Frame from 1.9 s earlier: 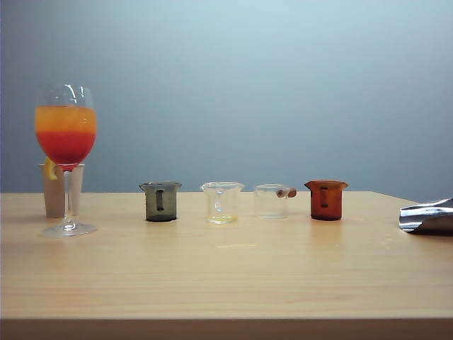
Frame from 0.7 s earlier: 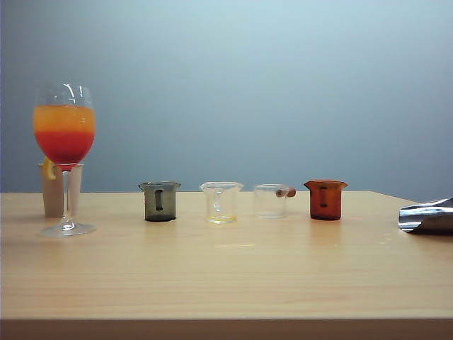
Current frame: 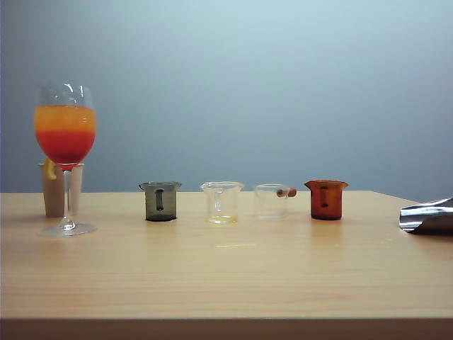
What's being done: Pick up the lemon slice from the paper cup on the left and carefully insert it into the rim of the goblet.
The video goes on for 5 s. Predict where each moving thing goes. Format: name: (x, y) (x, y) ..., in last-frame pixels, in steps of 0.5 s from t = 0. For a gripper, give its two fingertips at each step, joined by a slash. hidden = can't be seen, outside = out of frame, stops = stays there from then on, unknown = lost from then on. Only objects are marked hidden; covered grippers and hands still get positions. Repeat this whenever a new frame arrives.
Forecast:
lemon slice: (51, 165) (51, 165) (51, 165) (51, 165) (51, 165) (51, 164) (53, 164) (51, 152) (46, 133) (38, 84) (57, 27)
goblet with orange-red drink: (66, 154) (69, 154) (74, 154) (86, 154) (90, 154) (91, 154) (93, 154) (97, 154) stops
robot's left gripper: outside (40, 159)/(42, 159) (33, 160)/(52, 162) (33, 165)/(68, 169) (33, 167)/(67, 171) (31, 171)/(66, 175) (53, 173)/(60, 173) (55, 167)/(58, 168) (48, 140)/(51, 140) (39, 85)/(42, 85) (55, 16)/(57, 14)
robot's right gripper: outside (189, 2)/(189, 2) (189, 6)/(189, 6) (189, 16)/(189, 16) (189, 19)/(189, 19) (189, 27)/(189, 27) (190, 28)/(190, 28) (190, 29)/(190, 29) (186, 12)/(186, 12) outside outside

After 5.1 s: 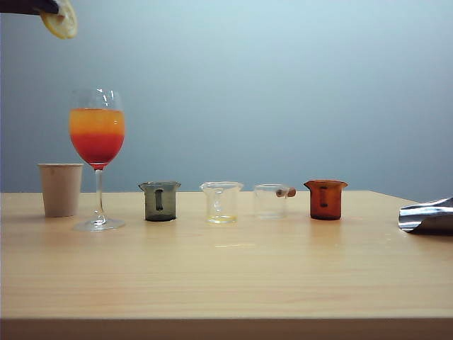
lemon slice: (59, 18) (50, 48) (63, 41) (63, 57) (68, 67) (69, 78) (75, 88) stops
robot's left gripper: (55, 14)/(56, 12) (51, 51)/(52, 49) (63, 44)/(64, 42) (61, 59)/(63, 58) (68, 72)/(70, 70) (69, 85)/(70, 84) (74, 96)/(76, 95) (80, 98)/(82, 97) (73, 95)/(89, 86) (73, 88)/(88, 80) (61, 104)/(92, 87)
robot's right gripper: outside outside outside outside (190, 4)/(190, 4) stops

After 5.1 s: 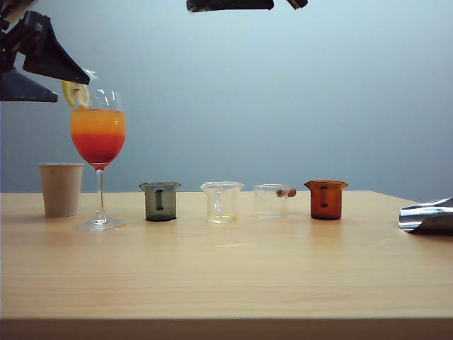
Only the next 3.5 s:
robot's left gripper: (57, 103)/(91, 86) (40, 52)/(55, 47) outside outside outside outside outside outside
robot's right gripper: (190, 7)/(190, 7) (195, 9)/(195, 9) (304, 26)/(304, 26) outside outside outside outside outside

